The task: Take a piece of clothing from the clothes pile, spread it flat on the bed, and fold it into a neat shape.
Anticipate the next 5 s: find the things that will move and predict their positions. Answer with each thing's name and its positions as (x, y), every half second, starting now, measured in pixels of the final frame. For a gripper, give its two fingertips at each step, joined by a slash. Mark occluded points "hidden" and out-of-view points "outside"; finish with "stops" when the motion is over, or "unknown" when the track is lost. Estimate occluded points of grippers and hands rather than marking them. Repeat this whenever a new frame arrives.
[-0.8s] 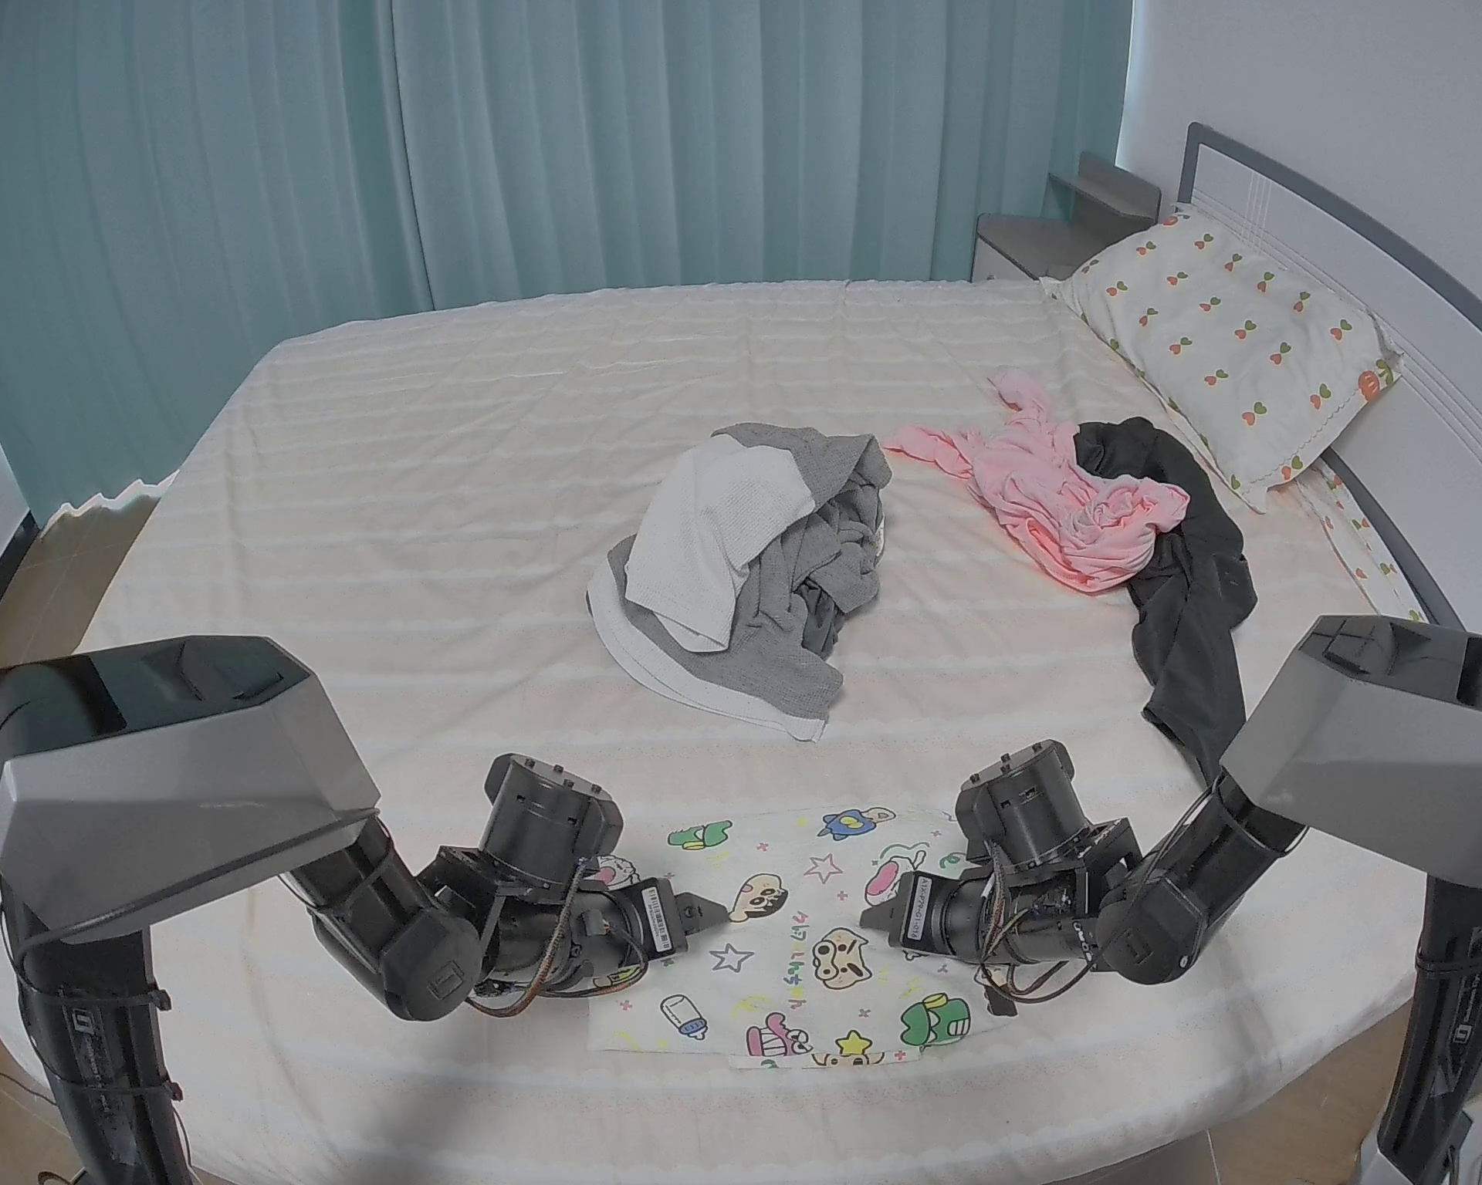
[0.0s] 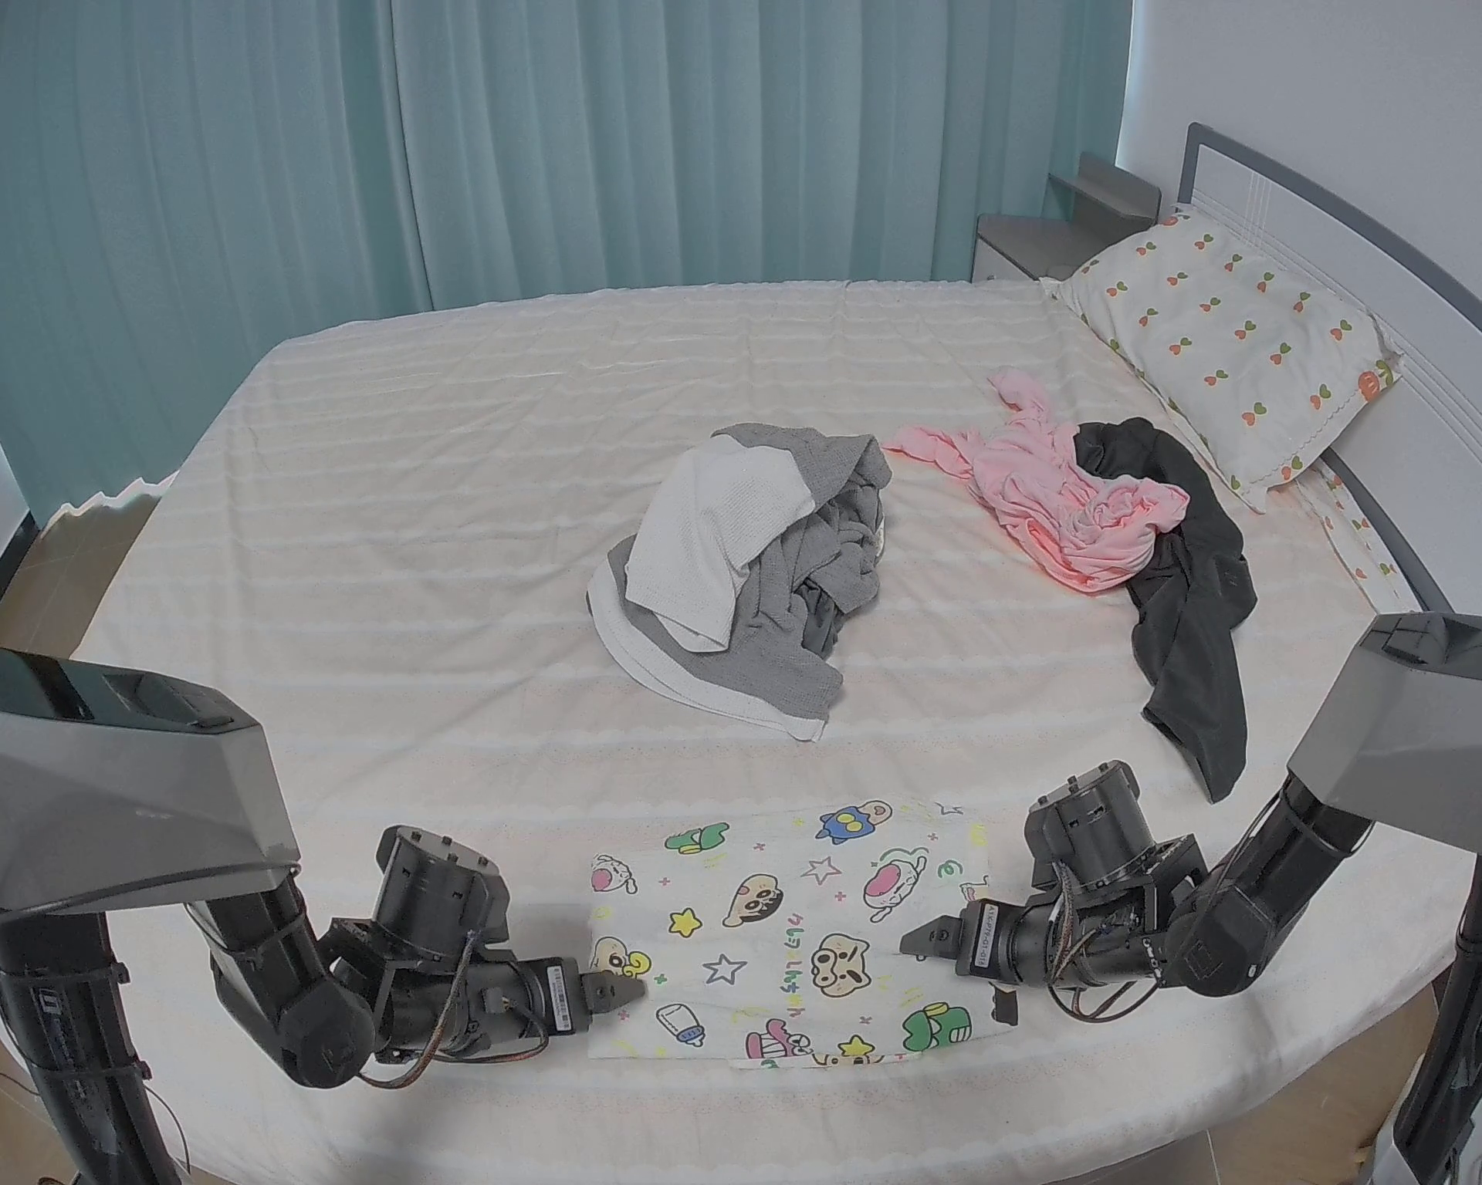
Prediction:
robot's left gripper: (534, 997)/(637, 986) (506, 1027)/(608, 1022) (410, 917)/(504, 897) (197, 865)/(295, 858) (20, 959)/(96, 953) outside/(56, 931) (60, 975)/(155, 1012) (74, 988)/(175, 1031) (81, 994)/(187, 1049) stops
robot's right gripper: (908, 943)/(1006, 963) (953, 937)/(1049, 959) (1084, 812)/(1178, 841) (1325, 760)/(1398, 786) outside (1433, 943)/outside (1391, 982)/(1479, 924) (1411, 965)/outside (1392, 985)/(1472, 950) stops

